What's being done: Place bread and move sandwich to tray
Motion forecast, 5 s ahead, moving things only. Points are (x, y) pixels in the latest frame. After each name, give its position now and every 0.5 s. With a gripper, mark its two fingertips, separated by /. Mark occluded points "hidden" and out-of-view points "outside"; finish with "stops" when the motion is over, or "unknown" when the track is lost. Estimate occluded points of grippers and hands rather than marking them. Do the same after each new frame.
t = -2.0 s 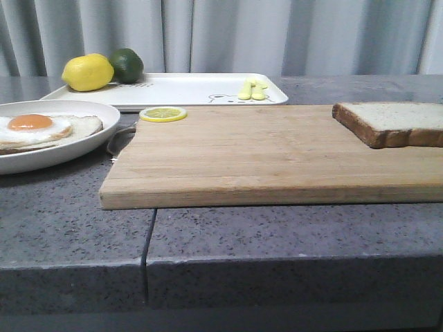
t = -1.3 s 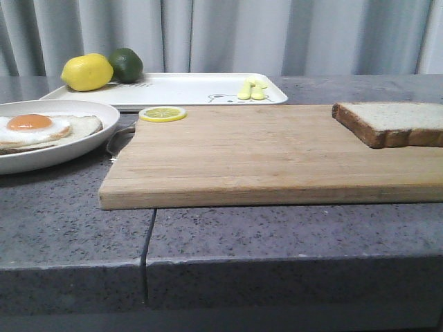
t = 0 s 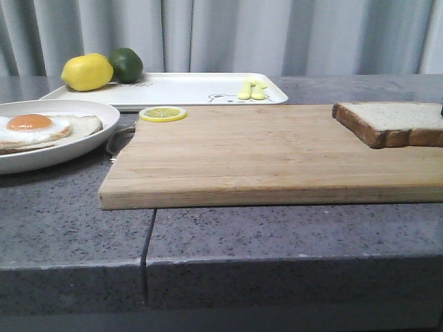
bread slice with brown crust: (398, 124) (398, 124) (397, 124) (401, 105) (340, 33) (254, 4) (130, 26) (23, 58) (13, 92) (20, 100) (26, 108)
robot's right gripper: outside outside outside outside outside outside outside/(182, 9) (50, 25)/(63, 39) (49, 69)/(61, 80) (60, 88)/(74, 100) (51, 79)/(94, 109)

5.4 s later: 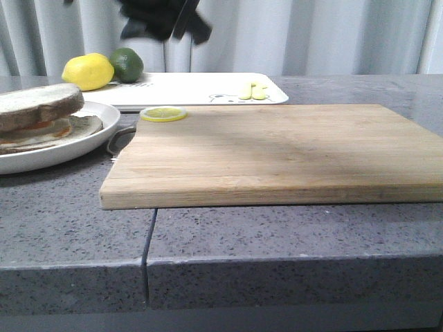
robot's right gripper: outside/(124, 31) outside outside outside outside stops

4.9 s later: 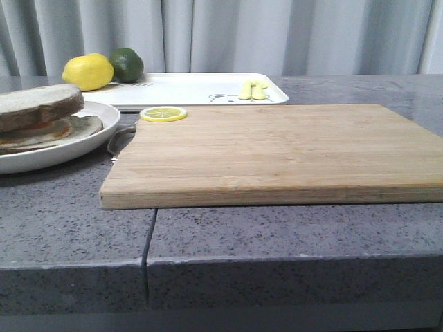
bread slice with brown crust: (26, 108) (26, 108) (26, 108) (26, 108) (26, 108) (27, 108) (29, 107) (31, 106) (41, 83) (54, 52) (78, 23)
white round plate: (28, 136) (28, 136) (28, 136) (28, 136) (28, 136) (28, 136) (29, 136) (31, 134) (42, 112) (59, 78) (86, 45)
fried egg: (29, 129) (29, 129) (29, 129) (29, 129) (29, 129) (29, 129) (31, 128) (35, 127) (47, 106) (66, 70) (96, 37)
bread slice with brown crust: (37, 137) (37, 137) (37, 137) (37, 137) (37, 137) (37, 137) (38, 136) (41, 135) (51, 114) (68, 79) (96, 44)
robot's left gripper: outside outside outside outside outside outside outside outside outside outside (9, 42)/(10, 41)

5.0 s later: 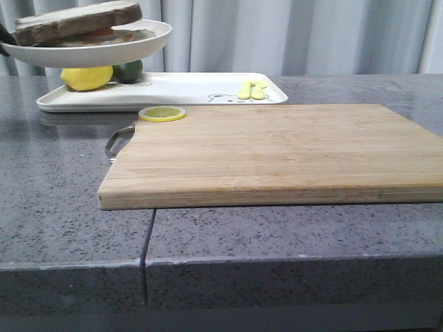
bread slice with brown crust: (78, 23) (129, 26) (150, 42) (152, 48) (153, 55) (155, 61) (153, 67) (156, 70) (162, 70) stops
white round plate: (86, 45) (140, 45) (159, 59) (161, 65) (162, 71) (163, 77) (163, 81) (165, 85) stops
fried egg: (96, 37) (145, 37) (163, 53) (164, 59) (165, 65) (166, 71) (166, 76) (168, 80) stops
bread slice with brown crust: (96, 44) (145, 44) (163, 59) (164, 65) (165, 71) (166, 77) (166, 81) (168, 85) stops
robot's left gripper: (9, 42)/(10, 41) (81, 44)/(82, 43) (109, 61)/(110, 60) (111, 77)/(112, 76) (115, 75)/(116, 75) (115, 77)/(115, 77) (117, 91)/(118, 91) (118, 91)/(119, 90) (115, 93)/(128, 81) (82, 55)/(99, 47) outside

